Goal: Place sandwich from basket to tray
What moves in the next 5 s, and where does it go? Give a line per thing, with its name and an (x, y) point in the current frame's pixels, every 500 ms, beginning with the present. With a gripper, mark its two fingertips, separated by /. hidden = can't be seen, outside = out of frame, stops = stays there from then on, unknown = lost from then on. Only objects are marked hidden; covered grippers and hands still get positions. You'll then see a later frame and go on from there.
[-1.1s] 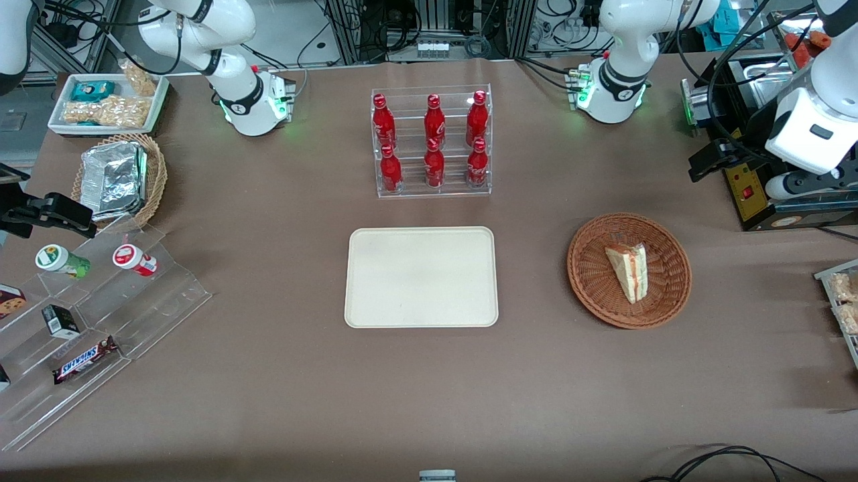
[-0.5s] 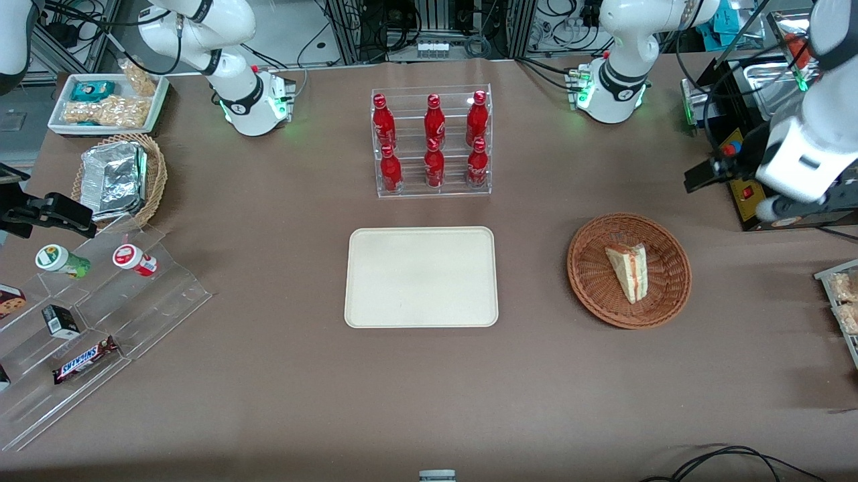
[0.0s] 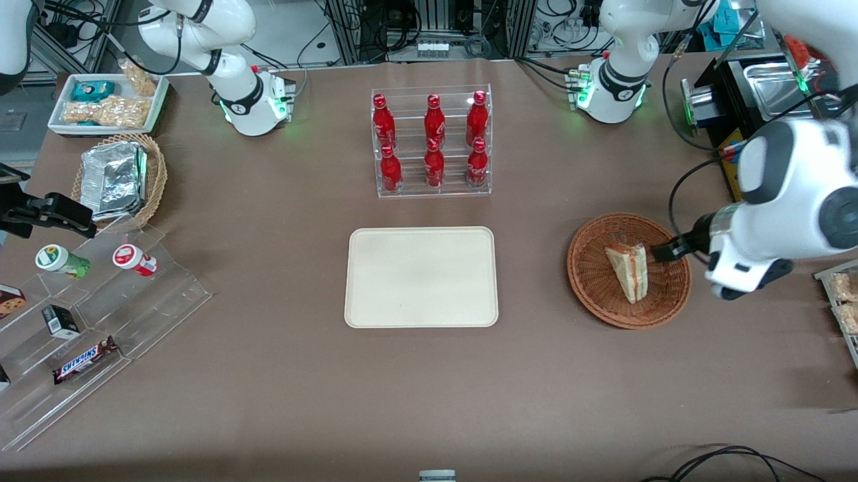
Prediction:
triangular sandwich: (629, 270) (629, 270) (629, 270) (629, 270) (628, 274) (555, 271) (484, 273) (433, 281) (425, 283) stops
gripper: (657, 250)/(696, 231) (625, 263)/(656, 245) (616, 256)/(646, 239) (622, 253)/(631, 247) (634, 254)/(637, 252) (554, 241)/(558, 240) (460, 239)/(463, 239) (429, 253)/(432, 253) (416, 264)/(441, 258) (432, 270)/(468, 259) (489, 263)/(533, 253)

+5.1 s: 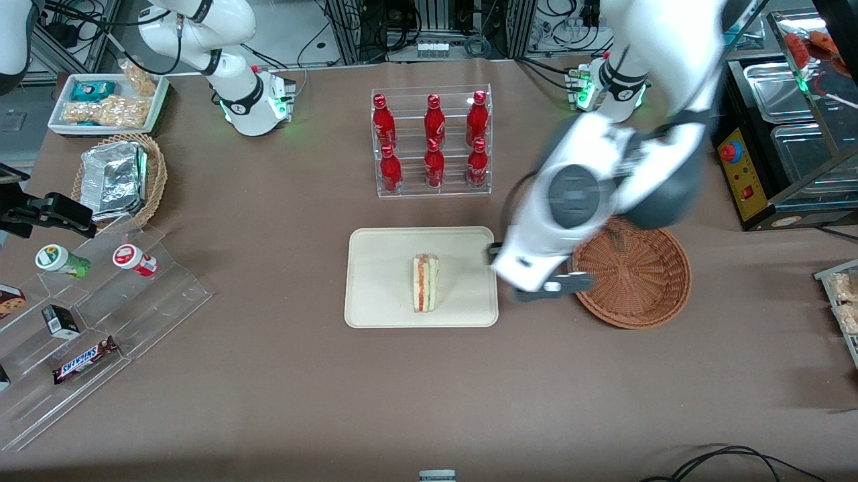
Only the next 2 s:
gripper: (501, 261)/(546, 251) (631, 221)/(682, 216) (673, 211)/(723, 202) (688, 199)/(740, 193) (696, 173)/(751, 167)

